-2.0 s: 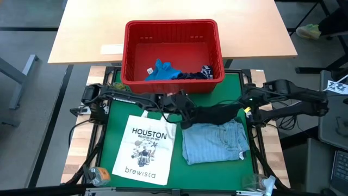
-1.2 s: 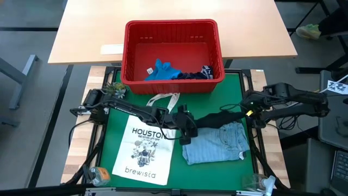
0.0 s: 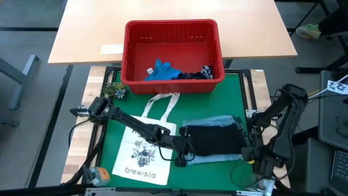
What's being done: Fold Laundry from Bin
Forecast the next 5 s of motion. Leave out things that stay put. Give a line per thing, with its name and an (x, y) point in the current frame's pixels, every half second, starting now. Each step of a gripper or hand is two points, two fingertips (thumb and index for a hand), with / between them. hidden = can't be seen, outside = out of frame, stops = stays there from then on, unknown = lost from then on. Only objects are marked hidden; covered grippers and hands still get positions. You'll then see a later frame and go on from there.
robot's left gripper: (195, 149)/(195, 151) (193, 150)/(193, 154) (196, 145)/(195, 150) (196, 146)/(195, 150) (196, 154)/(196, 156) (188, 157)/(188, 158) (187, 158)/(187, 158) (188, 154)/(188, 154) (188, 152)/(188, 154) (187, 150)/(187, 154) (196, 136)/(196, 139)
robot's right gripper: (250, 154)/(250, 153) (250, 156)/(249, 153) (258, 153)/(257, 147) (248, 143)/(247, 137) (238, 140)/(237, 135) (243, 133)/(242, 128) (243, 134)/(243, 128) (244, 133)/(243, 128) (245, 130)/(245, 125) (247, 131)/(246, 125) (239, 127)/(239, 122)

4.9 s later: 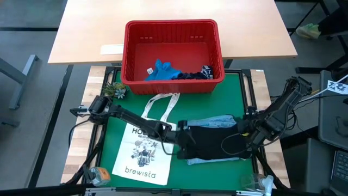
robot's left gripper: (194, 140)/(194, 143) (195, 131)/(195, 134) (190, 125)/(191, 128) (189, 125)/(189, 128) (187, 127)/(187, 130) (193, 137)/(193, 141) (192, 145)/(192, 149) (204, 143)/(204, 146) (199, 149)/(198, 153) (193, 155)/(192, 158) (194, 154)/(193, 157)
robot's right gripper: (240, 127)/(240, 121) (238, 128)/(238, 122) (237, 125)/(238, 120) (236, 122)/(237, 117) (237, 123)/(238, 118) (240, 122)/(240, 117) (226, 134)/(225, 128) (223, 135)/(221, 130) stops

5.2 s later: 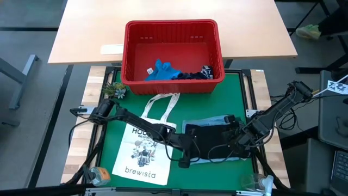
robot's left gripper: (200, 152)/(199, 156) (207, 148)/(207, 152) (206, 153)/(206, 156) (204, 157)/(204, 157) (202, 160)/(202, 160) (205, 152)/(205, 152) (202, 156)/(202, 156) (203, 150)/(203, 150) (198, 133)/(198, 133) (194, 127)/(194, 127) (195, 101)/(195, 101)
robot's right gripper: (224, 137)/(222, 132) (222, 136)/(221, 131) (222, 136)/(221, 131) (222, 136)/(221, 131) (223, 137)/(221, 132) (223, 137)/(221, 132) (223, 137)/(221, 132) (225, 140)/(223, 135) (231, 147)/(228, 142) (234, 148)/(232, 142) (225, 140)/(223, 134)

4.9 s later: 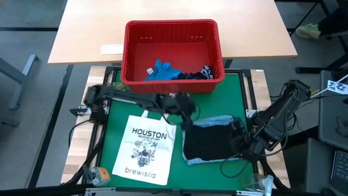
bright blue cloth: (163, 72) (163, 72) (163, 72) (163, 72) (163, 72) (163, 72) (163, 72) (163, 73) (164, 72) (170, 61) (178, 39)
human hand: outside outside (124, 178)/(141, 188) (119, 166)/(136, 176) (122, 167)/(139, 177) (132, 172)/(148, 183) (134, 174)/(150, 182) (139, 177)/(153, 183) (144, 178)/(154, 181) (146, 179)/(156, 181) (143, 187)/(152, 190)
robot's left gripper: (196, 112)/(196, 112) (180, 61)/(181, 64) (156, 38)/(161, 42) (149, 36)/(153, 39) (150, 37)/(155, 39) (158, 54)/(162, 57) (154, 58)/(160, 61) (158, 66)/(164, 68) (166, 69)/(167, 69) (178, 49)/(178, 49) (180, 19)/(181, 19)
robot's right gripper: (228, 144)/(226, 139) (217, 123)/(216, 118) (210, 113)/(208, 107) (202, 90)/(202, 84) (201, 83)/(202, 77) (201, 84)/(202, 79) stops

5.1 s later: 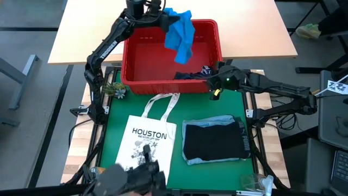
bright blue cloth: (180, 34) (192, 46) (195, 57) (196, 59) (195, 64) (194, 69) (193, 75) (194, 81) (194, 85) (194, 86) (194, 83)
robot's left gripper: (180, 18)/(180, 18) (189, 31)/(189, 31) (194, 46)/(194, 46) (195, 48)/(195, 49) (196, 52)/(196, 52) (198, 59)/(198, 59) (196, 64)/(196, 64) (196, 71)/(196, 71) (197, 73)/(197, 73) stops
robot's right gripper: (203, 82)/(204, 76) (206, 60)/(209, 53) (214, 50)/(217, 43) (215, 51)/(218, 44) (215, 53)/(217, 46) (215, 59)/(217, 52) (215, 62)/(216, 56) (212, 69)/(213, 62) (212, 80)/(212, 73) (212, 83)/(211, 77) (209, 86)/(209, 79)

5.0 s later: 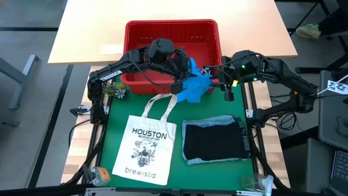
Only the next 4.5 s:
bright blue cloth: (194, 83) (193, 87) (200, 90) (207, 93) (214, 95) (211, 96) (213, 96) (210, 95) (209, 95) (212, 94)
robot's left gripper: (197, 75)/(197, 75) (196, 74)/(196, 74) (195, 67)/(195, 74) (188, 75)/(188, 80) (187, 84)/(188, 89) (188, 91)/(188, 98) (191, 93)/(191, 100) (191, 93)/(192, 99) (194, 94)/(195, 100) (196, 97)/(197, 103)
robot's right gripper: (209, 86)/(209, 79) (209, 83)/(209, 82) (219, 79)/(219, 78) (223, 77)/(223, 77) (223, 77)/(223, 77) (223, 77)/(223, 77) (221, 78)/(221, 77) stops

